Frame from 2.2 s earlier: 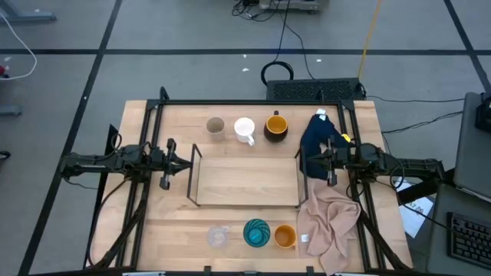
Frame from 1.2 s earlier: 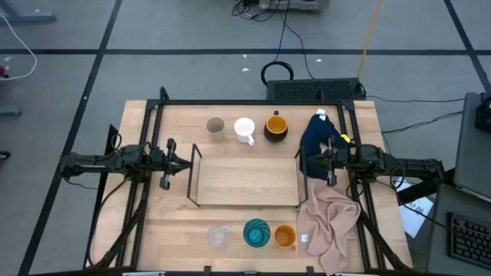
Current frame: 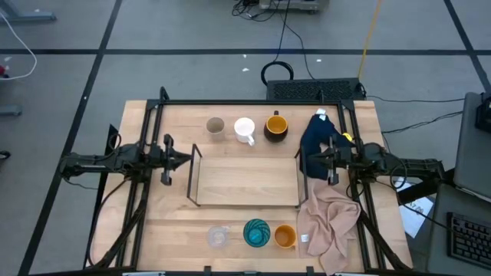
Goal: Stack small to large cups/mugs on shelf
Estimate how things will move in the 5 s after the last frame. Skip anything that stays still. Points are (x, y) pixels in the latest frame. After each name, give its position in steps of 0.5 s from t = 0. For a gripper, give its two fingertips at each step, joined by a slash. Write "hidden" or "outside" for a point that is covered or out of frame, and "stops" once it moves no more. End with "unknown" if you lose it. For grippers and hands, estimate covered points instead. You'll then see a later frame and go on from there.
robot's left gripper: (191, 156)/(191, 158) (175, 144)/(175, 146) (185, 151)/(184, 153) (185, 144)/(185, 146) (186, 131)/(187, 140) (211, 130)/(212, 142) (208, 166)/(201, 177) (218, 201)/(212, 212) (214, 209)/(212, 221) (214, 211)/(213, 222) (211, 221)/(212, 232)
robot's right gripper: (307, 159)/(307, 159) (320, 150)/(320, 150) (308, 159)/(308, 159) (311, 156)/(311, 156) (309, 149)/(309, 139) (292, 150)/(292, 139) stops

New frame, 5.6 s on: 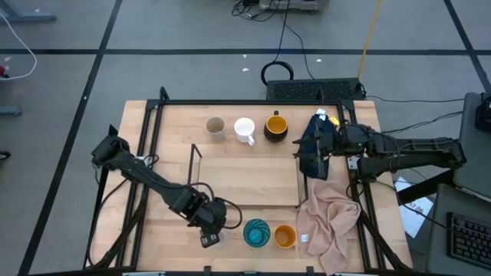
clear plastic measuring cup: (218, 236) (218, 236) (218, 236) (218, 236) (218, 237) (218, 235) (220, 216) (221, 197) (223, 181) (224, 170) (224, 166)
robot's left gripper: (212, 221)/(215, 231) (213, 220)/(216, 230) (217, 221)/(219, 231) (217, 221)/(218, 232) (217, 223)/(218, 231) (216, 233)/(216, 234) (211, 217)/(211, 217) (215, 187)/(215, 187) (223, 162)/(223, 162) (224, 156)/(224, 156) (223, 155)/(223, 155)

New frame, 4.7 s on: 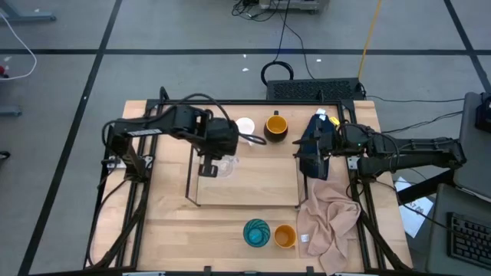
clear plastic measuring cup: (224, 166) (224, 166) (226, 167) (234, 166) (238, 166) (237, 166) (236, 166) (236, 166) stops
robot's left gripper: (224, 154)/(224, 154) (223, 155)/(223, 155) (226, 156)/(226, 156) (236, 155)/(236, 155) (238, 155)/(238, 155) (236, 155)/(236, 155) (236, 155)/(236, 155) (236, 154)/(236, 154) (236, 154)/(236, 154) (237, 152)/(236, 157) (234, 145)/(232, 152)
robot's right gripper: (292, 154)/(292, 143) (278, 157)/(277, 147) (263, 162)/(261, 152) (262, 164)/(261, 154) (254, 165)/(252, 155) (247, 167)/(245, 157) (247, 166)/(245, 159) (246, 159)/(245, 158) stops

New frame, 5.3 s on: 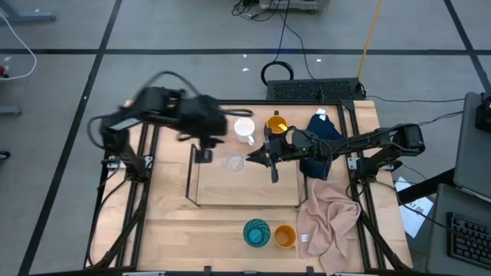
clear plastic measuring cup: (235, 162) (245, 154) (260, 142) (269, 133) (269, 133) (269, 132) (269, 131) (269, 139) (269, 145) (270, 148) (271, 150)
robot's left gripper: (223, 132)/(223, 141) (171, 131)/(172, 141) (168, 154)/(169, 162) (173, 164)/(172, 172) (172, 151)/(172, 159) (182, 154)/(182, 161) stops
robot's right gripper: (246, 157)/(246, 156) (257, 149)/(256, 149) (274, 138)/(274, 138) (282, 131)/(282, 130) (282, 131)/(282, 130) (281, 129)/(282, 128) (282, 132)/(282, 131) (280, 138)/(281, 137) (281, 142)/(281, 141) (281, 147)/(281, 147) (283, 153)/(283, 152)

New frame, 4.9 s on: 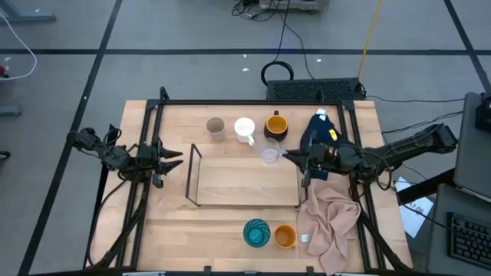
clear plastic measuring cup: (270, 151) (274, 144) (276, 131) (278, 134) (280, 138) (282, 141) (282, 144) (282, 148) (282, 153) (282, 159) (282, 160)
robot's left gripper: (183, 154)/(183, 161) (183, 154)/(183, 161) (182, 149)/(183, 155) (181, 146)/(182, 152) stops
robot's right gripper: (283, 153)/(283, 152) (285, 141)/(286, 141) (288, 127)/(288, 126) (284, 128)/(284, 128) (291, 131)/(291, 131) (294, 135)/(294, 134) (295, 138)/(295, 138) (292, 141)/(292, 140) (292, 146)/(292, 146) (292, 151)/(292, 151) (292, 151)/(291, 150)

